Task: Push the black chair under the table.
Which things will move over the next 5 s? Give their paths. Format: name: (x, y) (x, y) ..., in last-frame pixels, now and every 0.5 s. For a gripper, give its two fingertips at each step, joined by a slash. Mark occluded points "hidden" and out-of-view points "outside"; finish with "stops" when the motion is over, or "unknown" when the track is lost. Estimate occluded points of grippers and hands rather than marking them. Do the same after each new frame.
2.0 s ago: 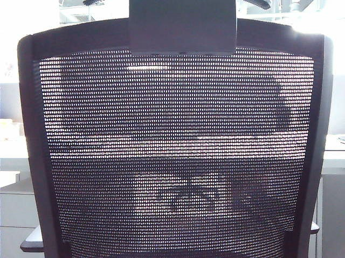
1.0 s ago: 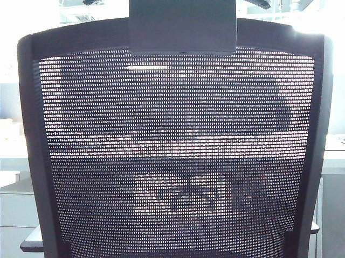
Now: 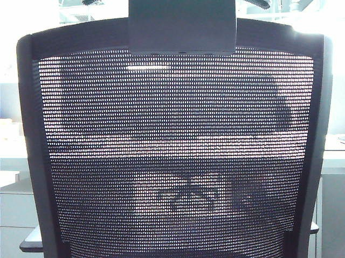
robot's left gripper: outside (23, 38)/(23, 38) (32, 49)/(32, 49) (22, 70)/(22, 70) (36, 74)/(36, 74) (57, 77)/(57, 77) (41, 50)/(41, 50) (42, 52)/(42, 52) (36, 61)/(36, 61) (51, 70)/(51, 70) (46, 69)/(46, 69)
robot's right gripper: outside outside (319, 53)/(319, 53) (315, 50)/(315, 50) (316, 50)/(316, 50) (315, 51)/(315, 52) (315, 53)/(315, 53) (310, 57)/(310, 57) (310, 57)/(310, 57) (303, 59)/(303, 59) (289, 66)/(289, 66)

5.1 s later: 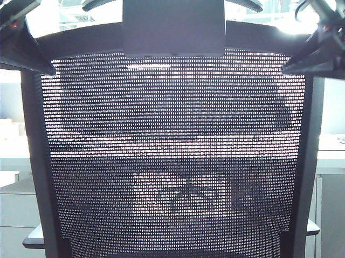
black mesh office chair: (172, 151) (170, 151) (170, 152) (170, 153) (170, 153) (170, 154) (170, 154) (168, 155) (168, 155) (168, 155) (165, 155)
robot's left gripper: (46, 69)/(46, 69) (49, 73)/(49, 72) (56, 75)/(56, 75) (58, 84)/(58, 84) (68, 88)/(68, 88) (79, 91)/(79, 91) (91, 94)/(91, 94) (90, 98)/(90, 98) (86, 97)/(86, 97) (96, 101)/(96, 101) (94, 101)/(94, 101)
robot's right gripper: (287, 67)/(287, 67) (280, 69)/(280, 70) (268, 76)/(268, 76) (259, 79)/(259, 80) (254, 83)/(254, 83) (249, 85)/(249, 85) (245, 88)/(245, 88) (237, 91)/(237, 91) (233, 92)/(233, 92) (233, 93)/(233, 93) (228, 95)/(228, 95)

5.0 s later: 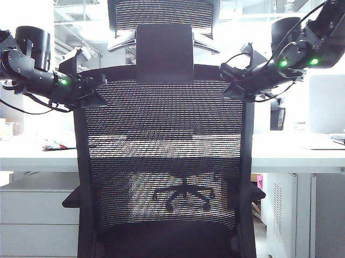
black mesh office chair: (165, 155) (162, 156) (152, 156) stops
robot's left gripper: (94, 101)/(94, 101) (91, 102)/(91, 102) (85, 103)/(85, 103) (89, 104)/(89, 104) (103, 85)/(103, 85) (100, 27)/(100, 27) outside outside outside outside outside
robot's right gripper: (228, 94)/(228, 94) (224, 96)/(224, 96) (211, 97)/(211, 97) (209, 97)/(209, 97) (216, 87)/(216, 87) (224, 19)/(224, 19) outside outside outside outside outside

